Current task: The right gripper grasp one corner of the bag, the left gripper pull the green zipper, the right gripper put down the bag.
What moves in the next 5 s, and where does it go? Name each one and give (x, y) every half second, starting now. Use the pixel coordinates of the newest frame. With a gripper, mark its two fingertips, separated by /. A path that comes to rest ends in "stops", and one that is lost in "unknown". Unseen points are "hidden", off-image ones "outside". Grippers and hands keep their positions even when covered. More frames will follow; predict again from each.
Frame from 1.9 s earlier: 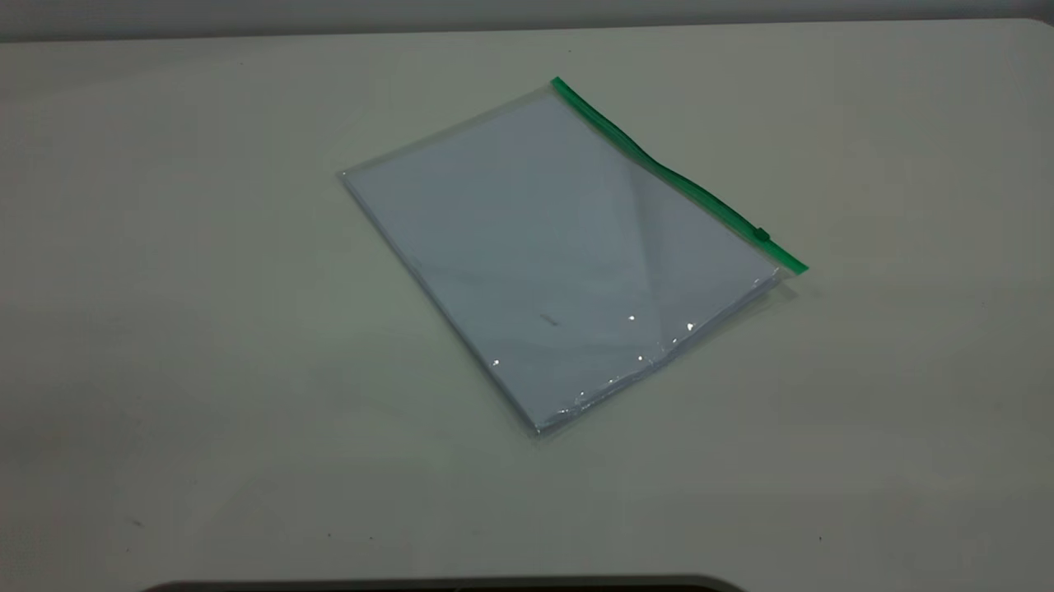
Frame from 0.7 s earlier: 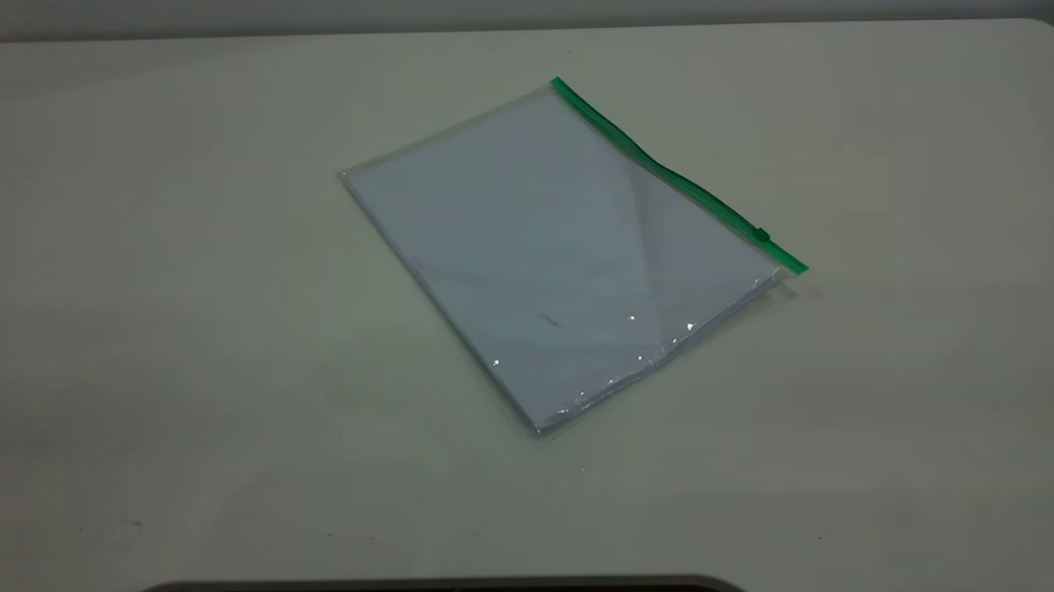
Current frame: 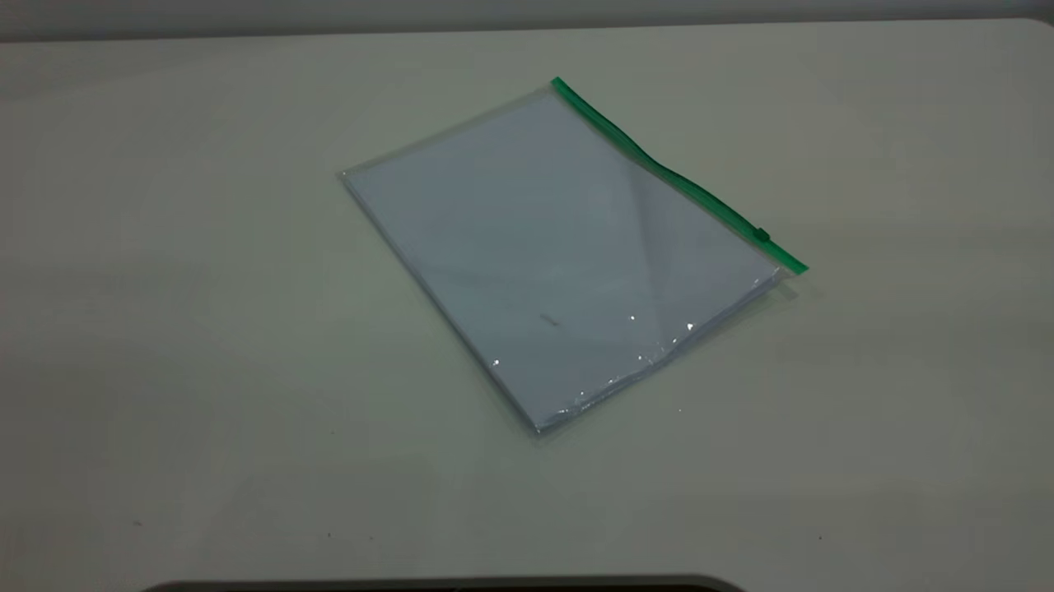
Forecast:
clear document bag with green zipper: (562, 248) (562, 248) (562, 248) (562, 248) (562, 248) (562, 248) (562, 244) (563, 235) (560, 228) (524, 247) (488, 265)
robot's left gripper: outside outside outside outside outside/(188, 11) outside/(191, 10) outside/(192, 9) outside/(192, 7) outside/(190, 13) outside outside
robot's right gripper: outside outside outside (852, 181)/(918, 197) (762, 245)/(815, 266) (776, 271)/(817, 299) (729, 274)/(765, 301) (683, 286)/(703, 300) (706, 247)/(709, 248) (702, 174)/(704, 173) (625, 240)/(625, 237)

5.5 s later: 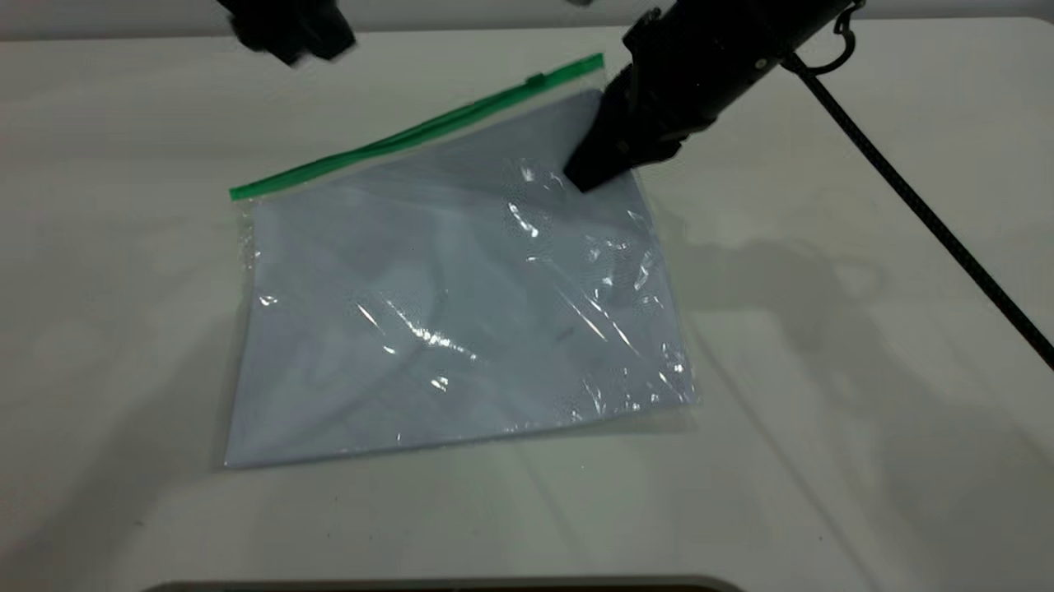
clear document bag with green zipper: (453, 283) (447, 266) (444, 264) (442, 274) (440, 285) (432, 289) (430, 289) (430, 288) (471, 263) stops
robot's left gripper: outside/(348, 51) outside/(427, 22) outside/(475, 42) (499, 16)/(507, 70) (518, 44)/(519, 98) (520, 54)/(520, 83) (523, 88)/(522, 111) (527, 89)/(527, 101) (538, 68)/(538, 72) (547, 55)/(548, 65) (558, 37)/(560, 66)
robot's right gripper: (574, 174)/(576, 171) (552, 141)/(554, 139) (554, 139)/(556, 137) (557, 160)/(558, 157) (551, 167)/(552, 164) (543, 167)/(544, 165) (541, 166)/(541, 163) (542, 163)/(543, 161) (584, 122)/(584, 120) (581, 122)/(582, 120) (570, 127)/(571, 126)

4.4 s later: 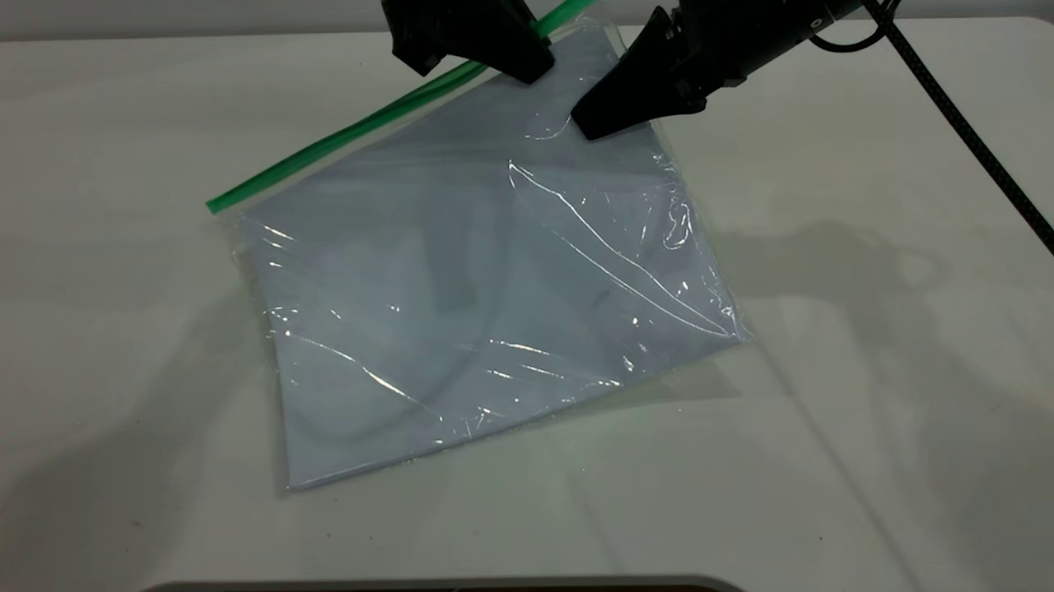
clear document bag with green zipper: (471, 260) (463, 263) (463, 263) (473, 258) (485, 251) (487, 250) (493, 244) (510, 226) (529, 206) (539, 189) (540, 189)
robot's left gripper: (545, 59)/(545, 66) (556, 39)/(558, 69) (572, 30)/(573, 40) (545, 38)/(545, 46) (527, 38)/(528, 43) (510, 56)/(510, 61) (463, 56)/(463, 61) (430, 86)/(430, 90) (387, 110)/(387, 114) (322, 128)/(322, 131) (295, 150)/(295, 154)
robot's right gripper: (582, 122)/(582, 120) (570, 127)/(571, 126) (570, 127)/(571, 126) (585, 120)/(586, 118) (590, 110)/(591, 109) (590, 109)/(591, 108) (582, 97)/(583, 96) (606, 72)/(607, 70) (649, 54)/(650, 53) (669, 41)/(671, 40) (671, 41)/(672, 40)

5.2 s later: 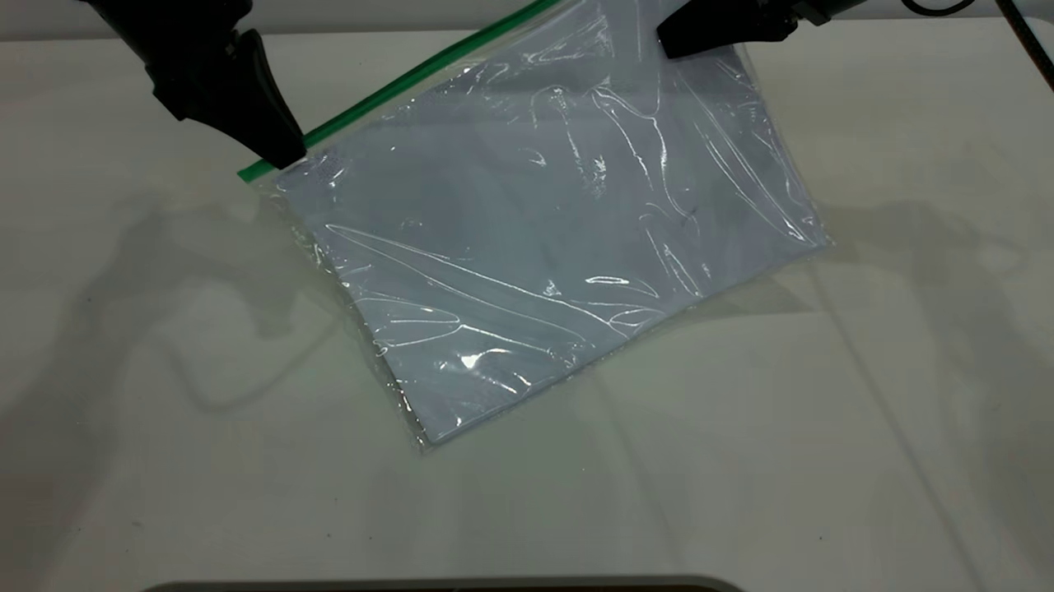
clear document bag with green zipper: (540, 189) (542, 189) (595, 278) stops
robot's left gripper: (286, 156)/(285, 160) (275, 162)/(275, 166) (280, 146)/(280, 168) outside outside outside outside outside outside outside outside
robot's right gripper: (671, 41)/(672, 40) (671, 41)/(673, 40) (681, 37)/(697, 28) outside outside outside outside outside outside outside outside

